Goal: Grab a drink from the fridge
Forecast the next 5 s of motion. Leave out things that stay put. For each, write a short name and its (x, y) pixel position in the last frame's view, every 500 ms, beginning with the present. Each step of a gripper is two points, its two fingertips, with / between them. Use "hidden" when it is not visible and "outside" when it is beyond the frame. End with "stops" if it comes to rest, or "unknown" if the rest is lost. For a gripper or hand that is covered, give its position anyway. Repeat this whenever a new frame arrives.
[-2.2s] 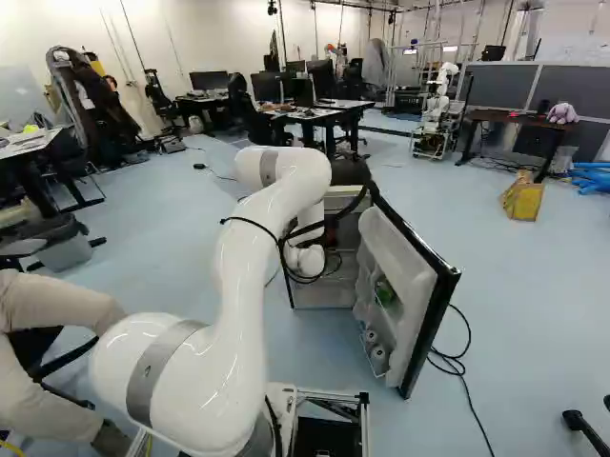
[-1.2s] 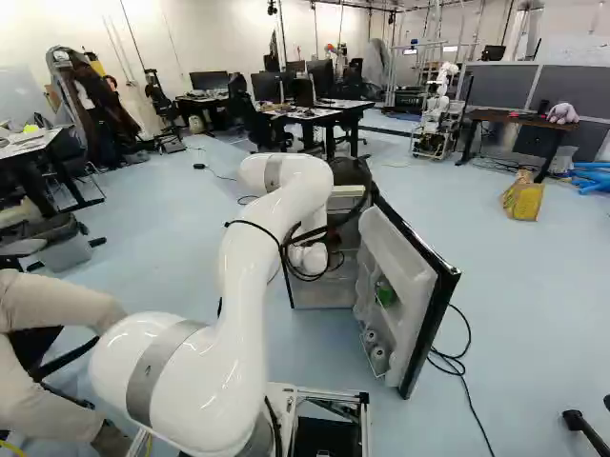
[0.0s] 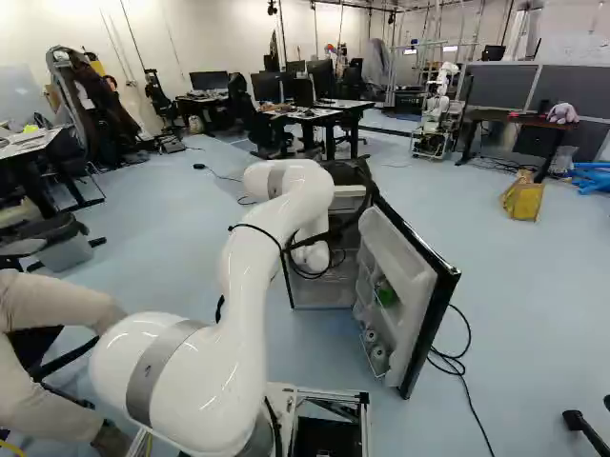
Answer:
black two-finger gripper: (316, 234)/(345, 234) (316, 233)/(345, 233) (317, 233)/(345, 233) (321, 234)/(340, 234) (323, 234)/(337, 234) (323, 233)/(337, 233) (323, 232)/(337, 232) (322, 232)/(336, 232) (321, 232)/(335, 232) stops

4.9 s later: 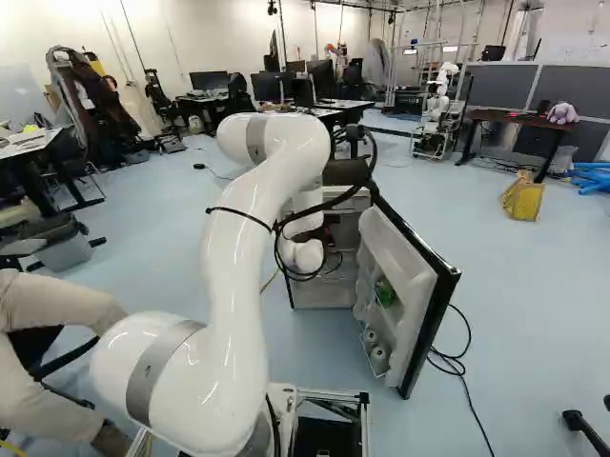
red soda can: (325, 233) (323, 232) (320, 231) (317, 231) (313, 230) (311, 226) (309, 222) (309, 219) (309, 217) (308, 213) (309, 209)
black two-finger gripper: (317, 233)/(332, 233) (315, 232)/(330, 232) (312, 231)/(328, 231) (309, 230)/(324, 230) (305, 229)/(321, 229) (303, 225)/(319, 225) (302, 222)/(318, 222) (301, 219)/(317, 219) (300, 215)/(317, 215) (300, 211)/(317, 211) (301, 207)/(318, 207)

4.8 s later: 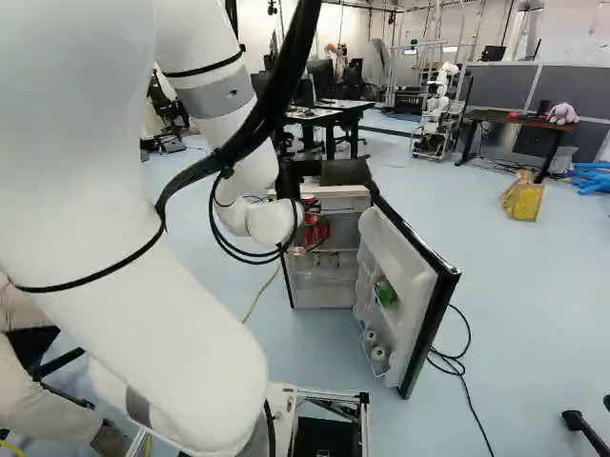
red soda can: (309, 210) (310, 207) (311, 208) (310, 203) (310, 198) (311, 192) (312, 186) (312, 180) (313, 176) stops
black two-finger gripper: (300, 208)/(317, 208) (301, 204)/(318, 204) (302, 204)/(318, 204) (302, 198)/(318, 198) (303, 193)/(319, 193) (303, 187)/(320, 187) (304, 181)/(320, 181) (305, 175)/(321, 175) (305, 171)/(321, 171) stops

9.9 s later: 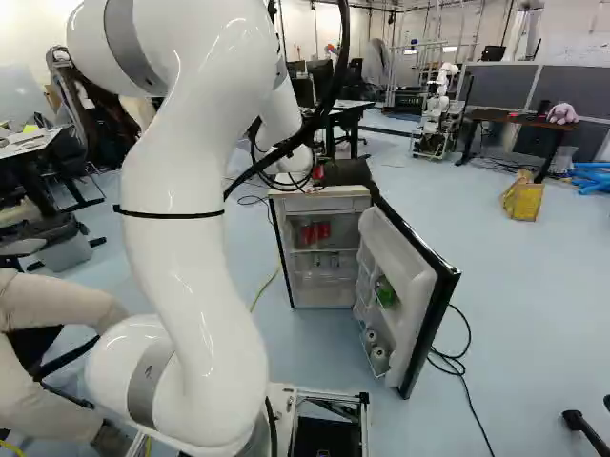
black two-finger gripper: (310, 163)/(325, 163) (310, 164)/(325, 164) (310, 166)/(325, 166) (310, 166)/(325, 166) (308, 166)/(326, 166) (305, 167)/(329, 167) (300, 167)/(334, 167) (298, 168)/(335, 168) (296, 169)/(335, 169) (295, 172)/(335, 172) (299, 176)/(341, 178)

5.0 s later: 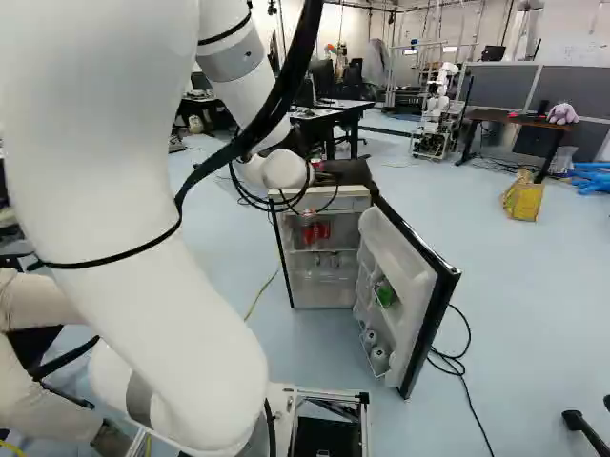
black two-finger gripper: (299, 176)/(341, 178) (310, 183)/(353, 188) (320, 190)/(364, 197) (327, 193)/(373, 202) (332, 193)/(380, 204) (341, 188)/(391, 201) (357, 188)/(408, 203) (373, 192)/(425, 209) (388, 196)/(442, 216) (396, 199)/(448, 223) (394, 200)/(441, 228)

